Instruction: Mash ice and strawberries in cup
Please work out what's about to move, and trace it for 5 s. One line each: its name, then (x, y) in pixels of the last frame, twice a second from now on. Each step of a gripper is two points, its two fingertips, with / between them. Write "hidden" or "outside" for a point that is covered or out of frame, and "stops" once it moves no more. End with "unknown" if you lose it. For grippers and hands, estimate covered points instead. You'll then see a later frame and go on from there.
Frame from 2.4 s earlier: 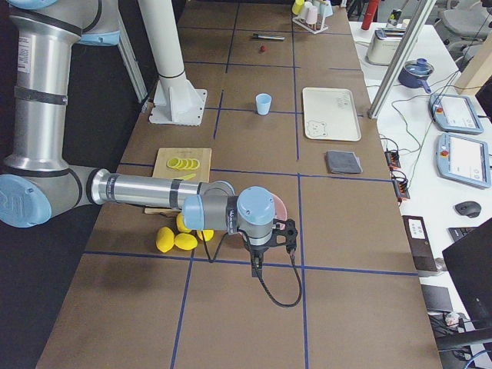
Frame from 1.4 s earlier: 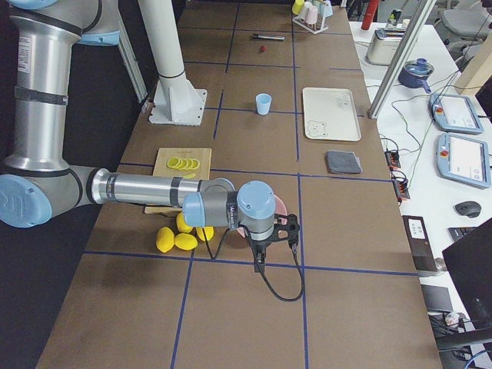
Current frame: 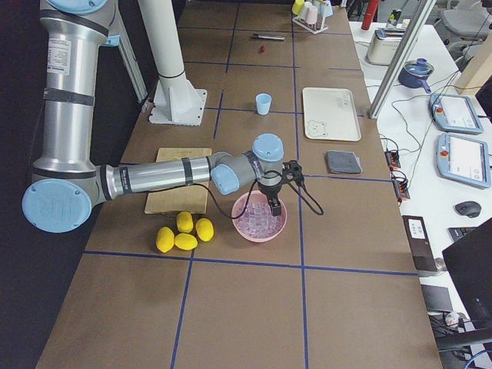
clear ice cube: (261, 218) (261, 218) (261, 218) (261, 218) (261, 218) (262, 214) (263, 209) (264, 174) (265, 139) (265, 106) (258, 96)
robot's right gripper: (267, 192)/(275, 213) (261, 193)/(268, 212) (255, 196)/(262, 213) (254, 200)/(260, 215) (254, 203)/(259, 216) (254, 207)/(257, 215) (257, 203)/(259, 208) (273, 176)/(275, 181) (275, 139)/(276, 143) (263, 103)/(264, 106) (258, 93)/(258, 95)

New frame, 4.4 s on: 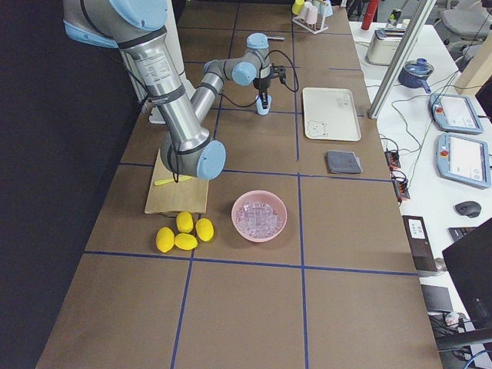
clear ice cube: (265, 108) (259, 97) hidden hidden hidden hidden hidden hidden hidden hidden hidden
robot's right gripper: (265, 107)/(266, 110) (258, 93)/(258, 96) (259, 94)/(259, 97) (259, 91)/(260, 99) (262, 93)/(263, 105) (262, 117)/(267, 130) (260, 149)/(268, 165) (254, 183)/(262, 201) (248, 203)/(255, 221) (247, 211)/(253, 228) (249, 215)/(253, 228)

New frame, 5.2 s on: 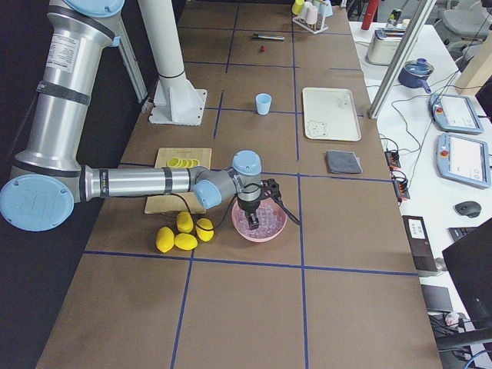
clear ice cube: (254, 228) (264, 205) (273, 182) (271, 146) (264, 106) hidden hidden hidden hidden hidden hidden
robot's right gripper: (249, 215)/(253, 228) (253, 218)/(255, 224) (268, 187)/(270, 192) (271, 138)/(272, 142) (264, 103)/(264, 106) (262, 90)/(262, 93) (263, 88)/(263, 94) (268, 85)/(268, 97) (278, 109)/(281, 122) (277, 151)/(284, 167) (263, 187)/(270, 206)

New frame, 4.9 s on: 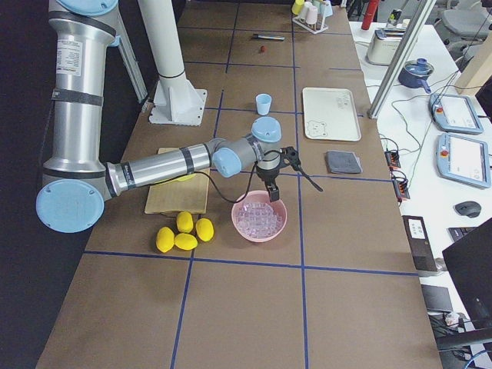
clear ice cube: (267, 226) (267, 226) (267, 226) (267, 226) (267, 226) (267, 211) (269, 176) (271, 141) (269, 120) (264, 111) (260, 102)
robot's right gripper: (265, 180)/(273, 199) (260, 199)/(267, 218) (261, 208)/(267, 227) (262, 210)/(267, 227) (262, 218)/(265, 227) (266, 217)/(268, 222) (280, 184)/(282, 189) (276, 140)/(277, 144) (264, 105)/(264, 108) (259, 95)/(259, 98) (260, 89)/(259, 99)

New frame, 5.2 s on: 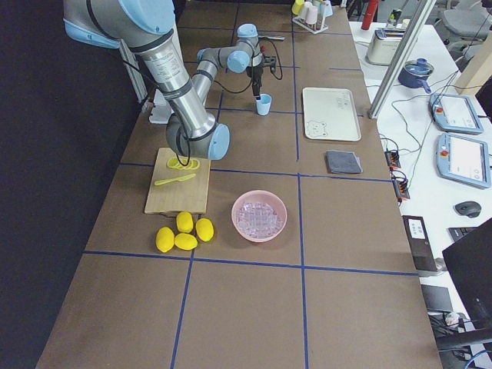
robot's left gripper: outside outside outside outside outside outside outside (274, 12)/(273, 18) (266, 30)/(265, 37) (264, 36)/(263, 43) (268, 42)/(266, 49)
robot's right gripper: (260, 88)/(259, 99) (269, 90)/(269, 102) (290, 112)/(293, 126) (294, 156)/(303, 172) (268, 207)/(277, 230) (251, 231)/(254, 258) stops

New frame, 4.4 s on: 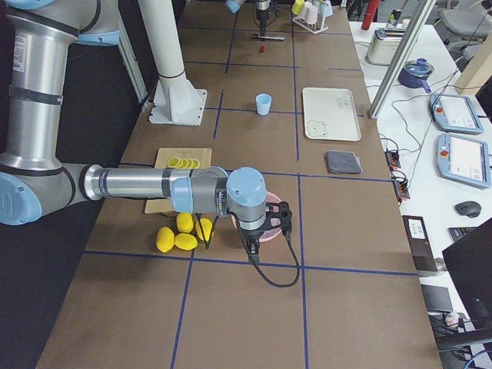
red strawberry: (263, 48) (263, 48) (263, 48) (263, 49) (267, 50) (271, 52) (273, 49) (270, 61) (266, 79) (264, 89) hidden
robot's left gripper: (264, 35)/(263, 43) (268, 42)/(266, 49) (266, 45)/(264, 52) (264, 49)/(263, 53) (265, 51)/(264, 53) (272, 54)/(271, 56) (276, 50)/(275, 53) (271, 61)/(271, 64) (267, 84)/(267, 87) (266, 90)/(267, 94) (266, 85)/(267, 95)

